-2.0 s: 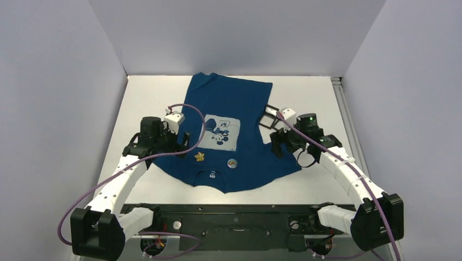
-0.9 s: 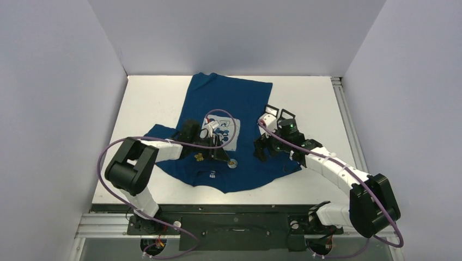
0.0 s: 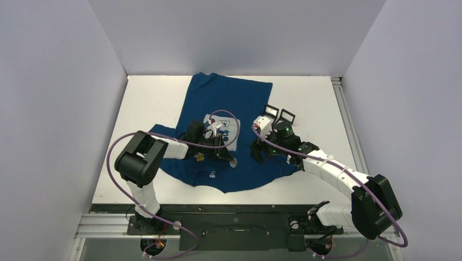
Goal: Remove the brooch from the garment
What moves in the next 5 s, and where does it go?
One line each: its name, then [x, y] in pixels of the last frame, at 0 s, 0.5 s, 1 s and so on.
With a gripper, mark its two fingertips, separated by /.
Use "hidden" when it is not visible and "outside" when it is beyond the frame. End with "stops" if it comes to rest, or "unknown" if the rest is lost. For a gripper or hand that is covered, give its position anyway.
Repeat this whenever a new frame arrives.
round silver brooch: [233, 163] [234, 162] [233, 163] hidden hidden [236, 155] [237, 156] [236, 154] stops
left gripper: [230, 162]/[233, 159] [231, 162]/[234, 159] [230, 162]/[233, 159] [230, 163]/[233, 160] [230, 162]/[234, 159] [232, 160]/[237, 157] [226, 155]/[230, 152] [224, 152]/[229, 149] [226, 151]/[230, 148] [230, 153]/[234, 148] [232, 152]/[236, 148]
right gripper: [260, 163]/[251, 155] [249, 170]/[241, 161] [241, 175]/[233, 165] [241, 174]/[233, 165] [242, 172]/[235, 163] [245, 166]/[238, 158] [246, 167]/[239, 158] [246, 165]/[239, 157] stops

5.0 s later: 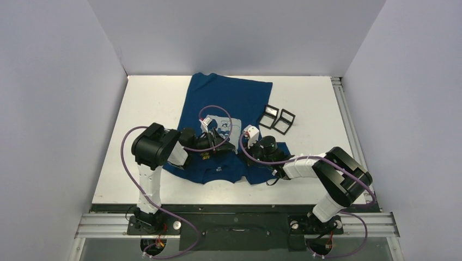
left gripper: [232, 151]/[236, 148] [233, 151]/[237, 147] [232, 152]/[235, 149] [232, 153]/[235, 150] [231, 153]/[234, 150] [231, 152]/[234, 149] [225, 147]/[229, 144] [215, 143]/[220, 140] [205, 142]/[213, 139] [215, 152]/[222, 148] [229, 148]/[235, 145]

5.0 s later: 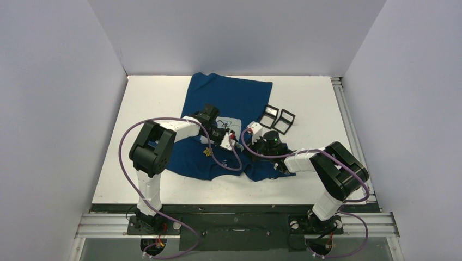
left gripper: [230, 148]/[236, 145] [234, 150]/[238, 147] [234, 151]/[238, 148] [234, 151]/[238, 148] [231, 150]/[236, 147] [219, 146]/[226, 142] [221, 149]/[225, 143] [233, 147]/[235, 142] [236, 147]/[238, 143] stops
right gripper: [250, 158]/[244, 151] [250, 158]/[244, 151] [248, 159]/[243, 151] [247, 158]/[241, 151] [246, 157]/[241, 150] [249, 152]/[245, 146] [241, 145]/[240, 142] stops

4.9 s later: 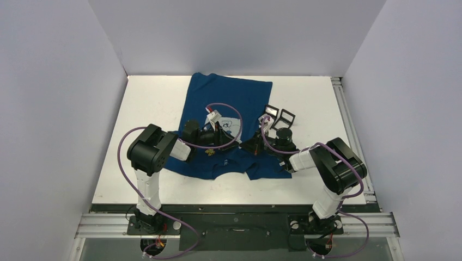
round silver brooch: [240, 145] [241, 145] [241, 145] [243, 147] [243, 149] [247, 144] [237, 143] [233, 147] [231, 147] [229, 145] [229, 142]
left gripper: [238, 146]/[239, 143] [237, 146]/[239, 143] [236, 146]/[238, 142] [233, 146]/[235, 143] [226, 144]/[231, 139] [217, 139]/[223, 134] [225, 144]/[224, 133] [229, 149]/[228, 143] [230, 149]/[229, 147] [227, 145]/[227, 143] [227, 143]/[227, 141]
right gripper: [241, 146]/[241, 144] [242, 147]/[242, 145] [243, 148]/[242, 146] [244, 151]/[243, 148] [244, 153]/[243, 150] [251, 146]/[250, 143] [240, 144]/[239, 141] [236, 148]/[236, 146] [235, 150]/[235, 147] [234, 148]/[235, 143] [231, 147]/[234, 141]

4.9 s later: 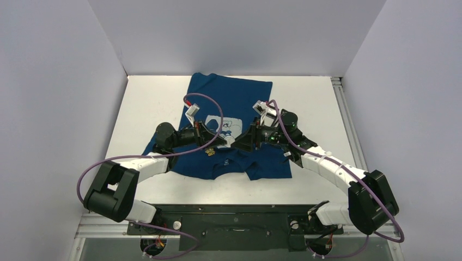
round silver brooch: [229, 142] [229, 142] [229, 143] [229, 144] [229, 145] [228, 145] [227, 143] [227, 142] [239, 142] hidden hidden
left gripper: [227, 143]/[227, 141] [227, 143]/[227, 141] [227, 144]/[227, 142] [227, 145]/[227, 143] [227, 146]/[227, 143] [226, 145]/[226, 143] [225, 144]/[225, 141] [224, 144]/[224, 141] [219, 143]/[220, 139] [209, 129]/[212, 125] [206, 132]/[209, 128]
right gripper: [231, 147]/[234, 141] [230, 148]/[233, 143] [228, 147]/[230, 143] [228, 146]/[229, 143] [228, 146]/[229, 143] [228, 146]/[229, 143] [228, 146]/[229, 143] [229, 144]/[230, 141] [242, 143]/[242, 141] [275, 142]/[272, 139] [282, 133]/[279, 130]

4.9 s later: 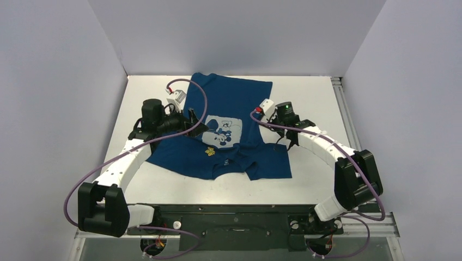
left gripper: [206, 132]/[209, 128] [206, 132]/[209, 128] [206, 133]/[209, 128] [206, 133]/[209, 128] [204, 134]/[208, 130] [199, 139]/[204, 134] [201, 148]/[206, 144] [204, 152]/[208, 149] [206, 154]/[209, 150] [209, 152]/[212, 148] [210, 151]/[214, 147]
right gripper: [282, 134]/[279, 131] [282, 131]/[280, 128] [283, 129]/[280, 126] [283, 129]/[280, 125] [282, 131]/[274, 125] [271, 131]/[262, 123] [245, 141]/[238, 138] [229, 149]/[222, 147] [227, 152]/[219, 149] [227, 157]/[220, 153] [223, 157]/[216, 151]

